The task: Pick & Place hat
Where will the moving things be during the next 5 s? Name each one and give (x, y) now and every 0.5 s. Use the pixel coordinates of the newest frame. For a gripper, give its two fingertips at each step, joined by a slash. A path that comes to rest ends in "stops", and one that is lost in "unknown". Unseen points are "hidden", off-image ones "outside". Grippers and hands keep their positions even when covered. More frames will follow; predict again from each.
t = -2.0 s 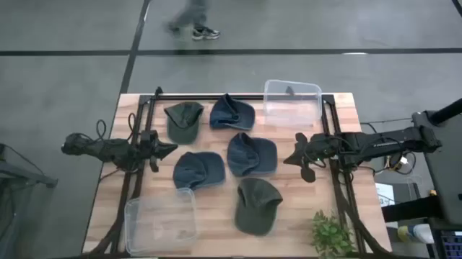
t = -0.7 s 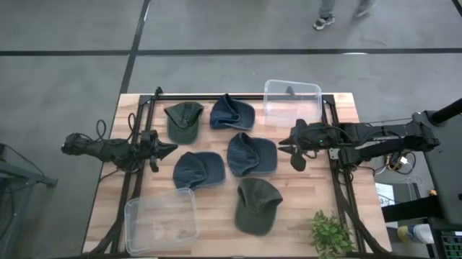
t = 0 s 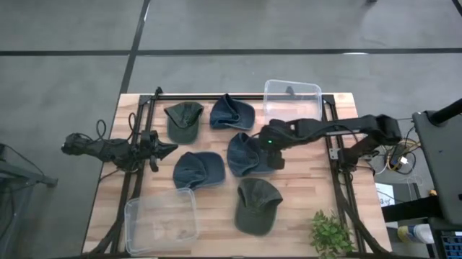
blue baseball cap: (251, 155) (251, 155) (251, 155) (251, 155) (251, 155) (251, 156) (254, 153) (253, 153) (271, 159) (313, 175) (286, 166)
robot's right gripper: (264, 152)/(265, 143) (258, 144)/(259, 136) (256, 142)/(256, 133) (259, 143)/(260, 136) (258, 144)/(259, 138) (261, 146)/(261, 145) (263, 142)/(263, 142) (265, 138)/(265, 138) (288, 144)/(288, 144) (317, 143)/(317, 142) (304, 145)/(304, 145)

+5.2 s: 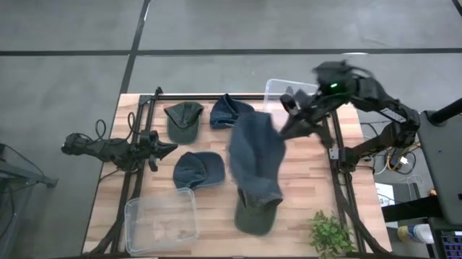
blue baseball cap: (256, 156) (253, 142) (250, 114) (254, 101) (264, 93) (280, 88) (291, 90) (294, 97) (294, 102) (291, 107) (289, 109)
robot's right gripper: (278, 141)/(278, 141) (275, 133)/(275, 133) (275, 111)/(276, 110) (284, 99)/(285, 99) (288, 95)/(288, 95) (305, 77)/(305, 76) (306, 80)/(306, 80) (306, 86)/(306, 86) (304, 95)/(304, 94) (301, 97)/(301, 96) (299, 95)/(300, 93)

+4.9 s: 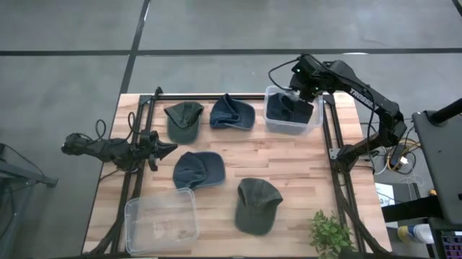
robot's left gripper: (178, 148)/(178, 148) (178, 148)/(178, 148) (178, 148)/(178, 148) (178, 147)/(178, 147) (178, 146)/(178, 146) (178, 146)/(178, 146) (172, 134)/(172, 134) (192, 135)/(192, 135) (201, 136)/(201, 136) (201, 134)/(201, 134) (201, 132)/(202, 134)
robot's right gripper: (301, 95)/(302, 93) (291, 115)/(291, 114) (277, 134)/(277, 134) (266, 138)/(266, 138) (241, 150)/(241, 150) (226, 157)/(226, 157) (228, 152)/(228, 152) (235, 146)/(235, 146) (251, 145)/(251, 145) stops

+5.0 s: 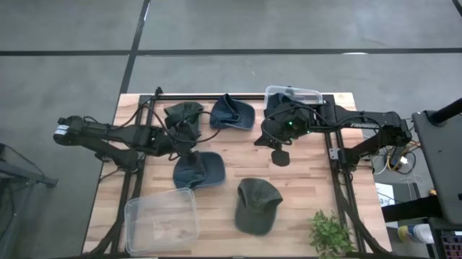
blue baseball cap: (199, 170) (199, 170) (199, 170) (199, 171) (199, 172) (202, 171) (206, 152) (219, 137) (225, 134) stops
robot's left gripper: (201, 132)/(202, 134) (199, 126)/(203, 132) (205, 142)/(207, 147) (205, 150)/(206, 156) (206, 157)/(206, 162) (208, 156)/(208, 156) (208, 133)/(208, 133) (214, 110)/(214, 110) (215, 114)/(215, 114) (216, 117)/(216, 117) (218, 117)/(218, 117)
robot's right gripper: (254, 145)/(254, 145) (254, 146)/(254, 146) (254, 146)/(254, 146) (254, 146)/(254, 146) (254, 146)/(254, 146) (254, 146)/(254, 146) (254, 146)/(254, 146) (254, 146)/(254, 146) (253, 146)/(253, 143) (249, 126)/(249, 116) (238, 121)/(239, 111)

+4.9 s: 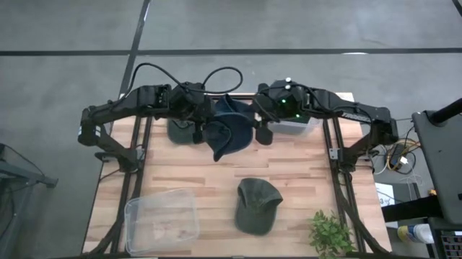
blue baseball cap: (227, 135) (228, 136) (230, 133) (235, 118) (259, 91) (287, 76) (304, 89) (316, 105) (318, 112) (306, 104) (295, 97)
robot's left gripper: (218, 116)/(218, 116) (218, 118)/(218, 118) (219, 117)/(219, 118) (220, 112)/(220, 116) (191, 95)/(193, 98) (187, 117)/(189, 120) (189, 123)/(191, 126) (193, 119)/(195, 122) stops
robot's right gripper: (240, 123)/(241, 112) (229, 126)/(229, 116) (226, 121)/(226, 120) (232, 115)/(232, 115) (262, 78)/(262, 78) (302, 68)/(302, 68) (331, 79)/(331, 79) (344, 101)/(344, 101) (321, 99)/(321, 99) (298, 96)/(298, 96) (295, 95)/(295, 95)

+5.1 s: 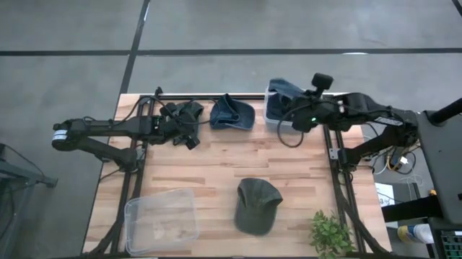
blue baseball cap: (292, 96) (302, 100) (302, 96) (299, 96) (295, 95) (293, 97) (293, 101) stops
robot's right gripper: (297, 94)/(297, 94) (310, 91)/(310, 91) (311, 89)/(312, 88) (303, 84)/(303, 84) (302, 88)/(302, 88) (301, 91)/(301, 91) (301, 94)/(302, 94) (301, 99)/(302, 99) (302, 99)/(305, 98) (306, 85)/(309, 83) (295, 96)/(295, 96)

